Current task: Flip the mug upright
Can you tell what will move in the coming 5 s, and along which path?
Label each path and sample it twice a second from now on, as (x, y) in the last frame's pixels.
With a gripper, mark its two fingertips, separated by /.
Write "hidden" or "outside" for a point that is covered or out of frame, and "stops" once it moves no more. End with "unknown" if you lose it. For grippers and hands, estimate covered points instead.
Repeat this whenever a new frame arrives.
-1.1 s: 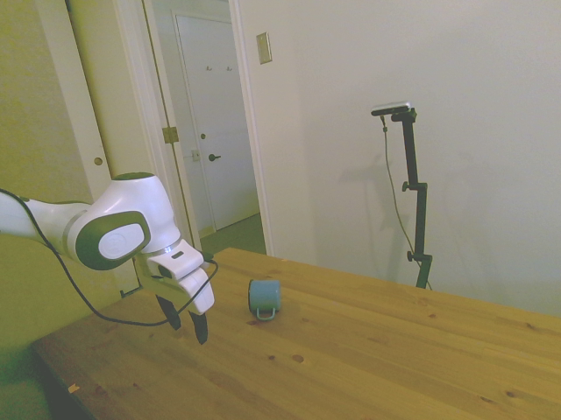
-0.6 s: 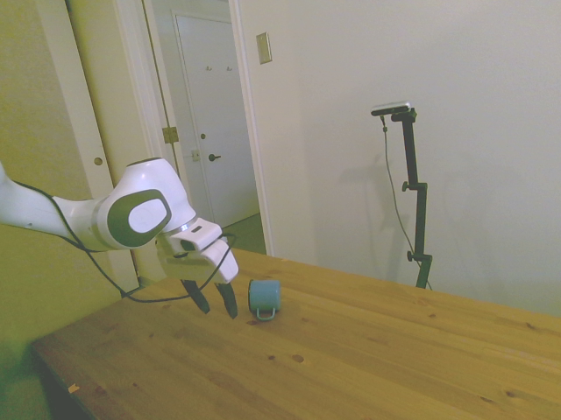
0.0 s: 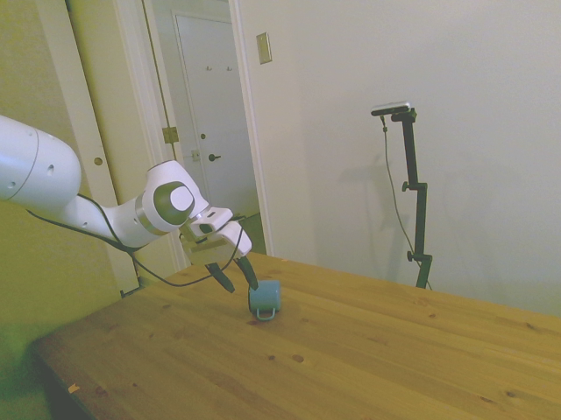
blue enamel mug: (265, 298) (265, 298) (265, 298) (265, 298) (265, 298) (266, 298) (270, 298) (267, 294) (246, 266) (242, 269) (241, 283)
gripper: (255, 286)/(234, 289) (258, 274)/(240, 284) (260, 273)/(249, 289) (268, 270)/(263, 289) (272, 268)/(269, 288) (272, 272)/(270, 288) (272, 278)/(271, 285) (273, 281)/(273, 282) (251, 249)/(251, 249) (252, 265)/(252, 265) (256, 284)/(256, 284)

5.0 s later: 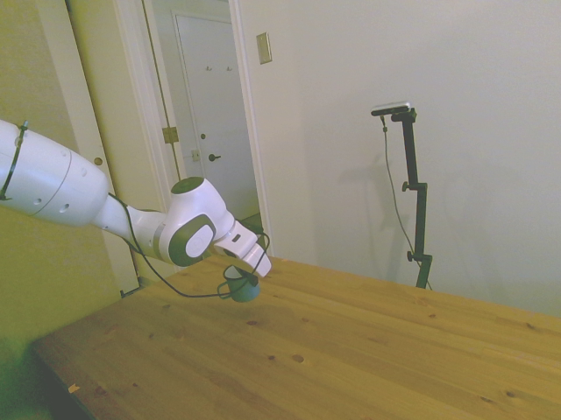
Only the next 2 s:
blue enamel mug: (241, 283) (248, 300) stops
gripper: (256, 284)/(256, 284) (263, 300)/(263, 300) (262, 300)/(262, 300) (259, 286)/(253, 283) (225, 266)/(208, 260)

